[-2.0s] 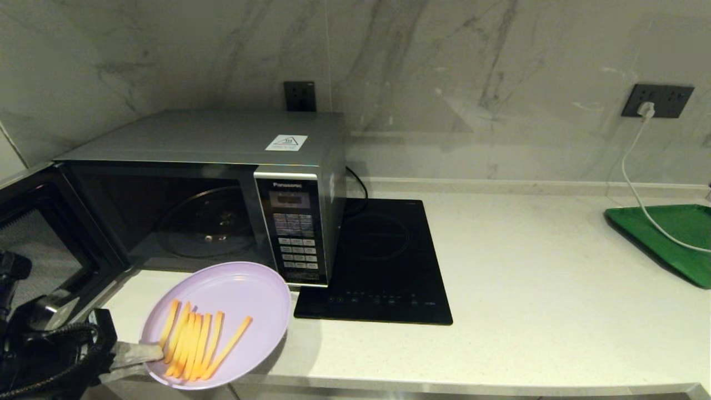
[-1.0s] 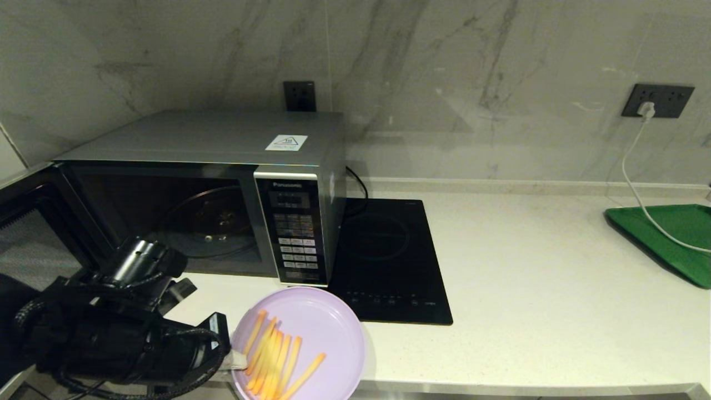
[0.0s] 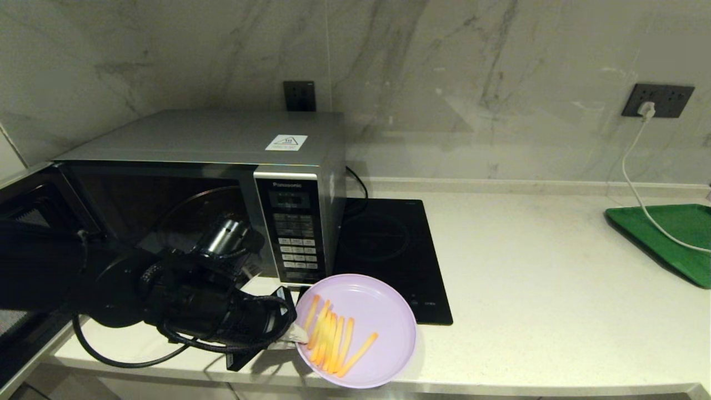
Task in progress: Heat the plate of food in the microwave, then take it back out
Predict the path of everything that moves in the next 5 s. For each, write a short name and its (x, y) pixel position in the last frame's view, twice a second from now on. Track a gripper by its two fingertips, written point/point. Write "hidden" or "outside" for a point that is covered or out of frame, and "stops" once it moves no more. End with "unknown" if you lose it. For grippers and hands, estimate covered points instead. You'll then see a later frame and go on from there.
purple plate of fries: (355, 331) (375, 330) (379, 329) (386, 325) (391, 320) (396, 323) stops
robot's left gripper: (310, 344)/(313, 340) (329, 338)/(333, 335) (338, 337)/(342, 335) (345, 333)/(349, 330) (350, 328)/(354, 325) (348, 335)/(362, 326) (334, 341)/(370, 318) (290, 331)/(338, 301) (131, 283)/(189, 264) outside outside

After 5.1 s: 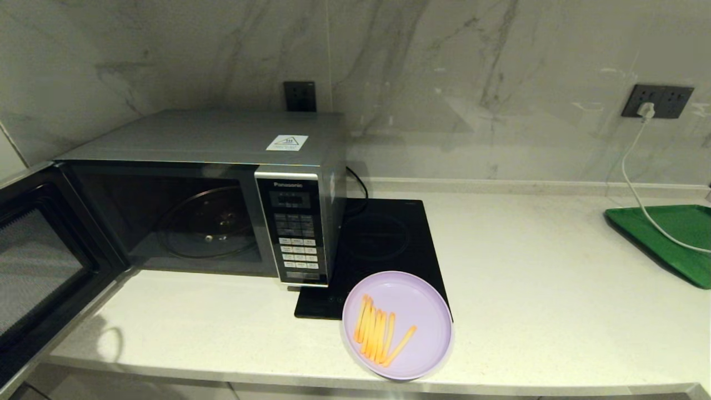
microwave door: (40, 273) (40, 273) (61, 280) (100, 293) (127, 271) (151, 241) (162, 227) stops
robot's left gripper: outside outside outside outside (106, 241)/(108, 240) (13, 241)/(15, 240) outside outside outside outside outside

